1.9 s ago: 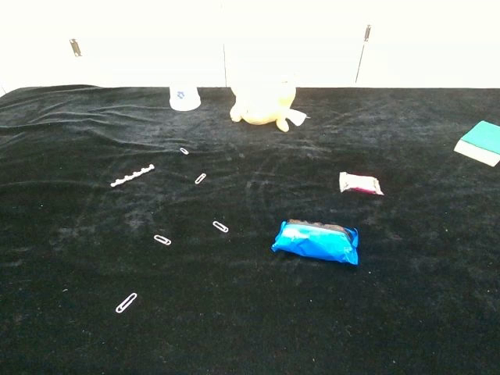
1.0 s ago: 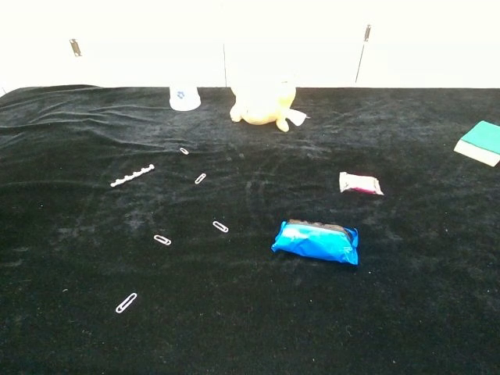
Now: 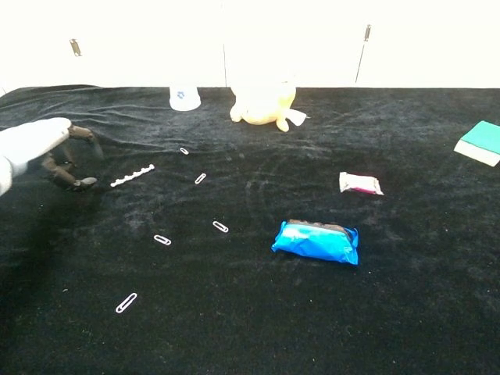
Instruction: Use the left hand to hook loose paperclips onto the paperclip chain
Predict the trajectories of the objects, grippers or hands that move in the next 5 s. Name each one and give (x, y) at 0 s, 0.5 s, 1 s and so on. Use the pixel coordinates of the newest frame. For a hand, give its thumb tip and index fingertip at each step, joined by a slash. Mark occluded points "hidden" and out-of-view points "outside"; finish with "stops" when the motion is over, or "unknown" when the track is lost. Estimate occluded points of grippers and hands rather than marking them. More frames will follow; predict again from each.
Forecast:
silver beaded magnetic chain: (133, 176) (133, 176) (133, 176) (134, 176) (132, 177) (130, 178) (133, 178) (130, 174) (122, 164) (115, 162) (113, 157)
left robot hand: (95, 180)/(101, 158) (112, 184)/(116, 168) (123, 187)/(126, 174) (126, 187)/(128, 176) (122, 188)/(122, 178) (118, 187)/(117, 179) (120, 185)/(120, 177) (116, 179)/(116, 172) (108, 162)/(108, 155) (104, 159)/(104, 152) (105, 152)/(105, 146)

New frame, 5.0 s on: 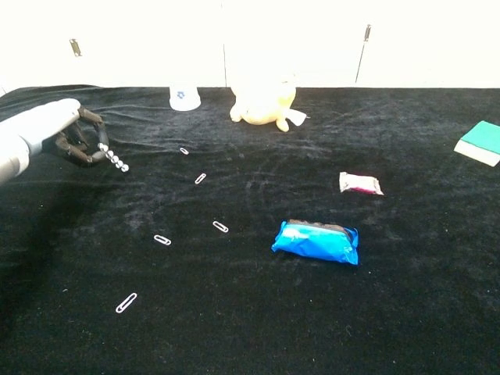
silver beaded magnetic chain: (113, 157) (116, 133) (148, 145) (193, 163) (196, 164) (190, 140) (184, 127) (186, 133) (188, 134) (187, 129) (164, 123)
silver paperclip: (200, 179) (200, 179) (200, 179) (200, 179) (201, 179) (195, 155) (189, 142) (190, 147) (192, 148) (192, 144) (171, 138)
silver paperclip: (184, 151) (184, 151) (184, 151) (184, 151) (184, 151) (184, 151) (184, 151) (184, 151) (186, 150) (188, 150) (167, 147)
left robot hand: (105, 152)/(105, 146) (106, 128)/(107, 120) (141, 140)/(141, 131) (187, 158)/(187, 149) (191, 159)/(193, 151) (185, 135)/(186, 127) (179, 121)/(180, 114) (182, 127)/(183, 119) (184, 129)/(186, 121) (182, 123)/(184, 116) (157, 117)/(159, 109)

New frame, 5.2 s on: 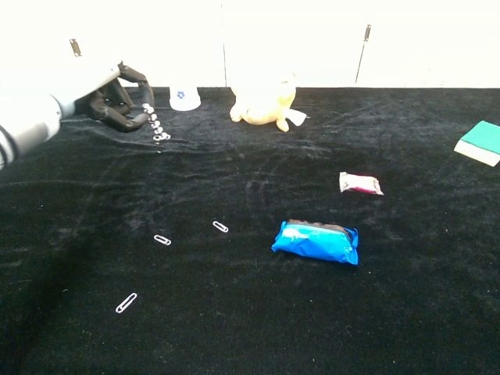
silver beaded magnetic chain: (154, 121) (128, 147) (124, 162) (119, 174) (125, 198) (140, 221) (144, 228) (145, 224) (129, 212) (111, 242) (105, 264)
silver paperclip: (162, 137) (137, 162) (134, 177) (129, 188) (135, 211) (148, 232) (151, 238) (152, 233) (136, 220) (120, 248) (116, 268)
silver paperclip: (158, 145) (132, 171) (129, 187) (124, 199) (131, 221) (143, 239) (146, 241) (145, 236) (130, 224) (115, 253) (110, 274)
silver paperclip: (162, 240) (162, 240) (162, 240) (162, 240) (162, 240) (162, 240) (161, 240) (162, 234) (148, 221) (134, 249) (130, 270)
left robot hand: (147, 116)/(148, 107) (118, 141)/(121, 133) (113, 157)/(117, 148) (108, 171)/(112, 161) (114, 196)/(118, 185) (129, 220)/(135, 210) (135, 226)/(140, 217) (137, 222)/(141, 212) (117, 209)/(122, 199) (99, 241)/(103, 230) (92, 265)/(97, 254)

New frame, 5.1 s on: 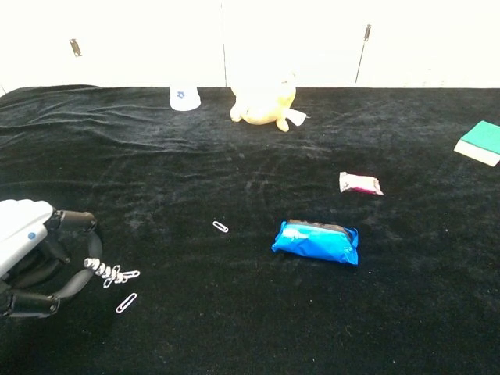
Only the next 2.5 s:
silver beaded magnetic chain: (104, 270) (104, 283) (101, 285) (97, 245) (102, 192) (107, 179)
silver paperclip: (115, 273) (114, 285) (112, 288) (109, 250) (113, 202) (116, 190)
silver paperclip: (109, 280) (110, 292) (107, 294) (104, 257) (109, 207) (112, 195)
silver paperclip: (130, 275) (129, 286) (128, 289) (124, 251) (126, 203) (128, 191)
silver paperclip: (127, 303) (125, 304) (121, 303) (117, 266) (119, 215) (121, 201)
left robot hand: (91, 271)/(95, 260) (90, 284)/(95, 273) (87, 287)/(92, 275) (82, 245)/(86, 233) (89, 189)/(93, 179) (96, 174)/(99, 165)

